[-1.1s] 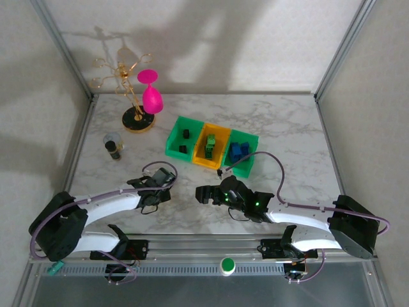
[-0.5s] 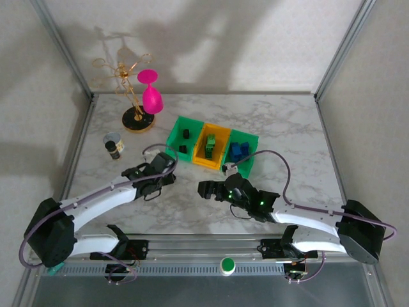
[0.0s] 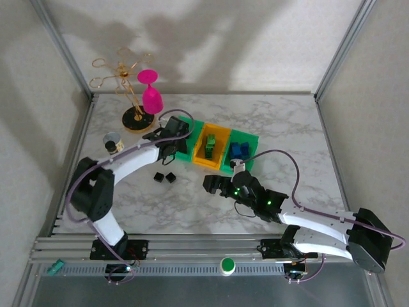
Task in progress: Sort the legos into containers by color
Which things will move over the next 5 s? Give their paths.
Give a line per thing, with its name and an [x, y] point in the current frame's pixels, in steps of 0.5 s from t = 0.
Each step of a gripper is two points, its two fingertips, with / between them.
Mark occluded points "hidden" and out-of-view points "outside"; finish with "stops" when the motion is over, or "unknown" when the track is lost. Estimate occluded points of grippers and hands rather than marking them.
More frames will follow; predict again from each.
black lego brick: [171, 177] [171, 177] [171, 177] [171, 177] hidden hidden hidden hidden hidden hidden [187, 141]
robot's left gripper: [172, 142]/[178, 140] [176, 141]/[184, 140] [174, 136]/[183, 134] [164, 159]/[174, 157] [165, 176]/[175, 174] [166, 178]/[178, 175] [171, 174]/[179, 172] [171, 170]/[178, 169] [176, 137]/[183, 135] [178, 138]/[186, 136] [170, 137]/[180, 135]
robot's right gripper: [205, 179]/[223, 181] [209, 180]/[226, 183] [209, 180]/[227, 183] [206, 183]/[223, 186] [204, 184]/[221, 187] [205, 182]/[221, 186] [209, 182]/[224, 186] [211, 182]/[227, 186] [213, 175]/[229, 181] [214, 175]/[230, 180] [214, 179]/[231, 183]

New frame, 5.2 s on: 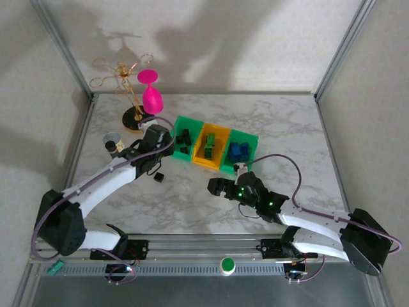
black lego brick: [158, 177] [158, 177] hidden hidden hidden hidden hidden [176, 146] stops
robot's left gripper: [157, 144]/[168, 141] [149, 170]/[161, 166] [154, 176]/[166, 172] [158, 179]/[166, 177] [161, 166]/[168, 164] [174, 144]/[182, 143] [173, 141]/[184, 139] [131, 146]/[153, 136] [92, 172]/[112, 156] [108, 158]/[130, 150] [109, 150]/[131, 142]
robot's right gripper: [209, 183]/[225, 186] [197, 191]/[214, 192] [197, 189]/[214, 190] [198, 189]/[215, 190] [201, 186]/[218, 188] [211, 174]/[228, 178] [214, 171]/[231, 175] [259, 143]/[279, 154] [286, 157]/[307, 166] [273, 148]/[295, 151] [273, 147]/[295, 150]

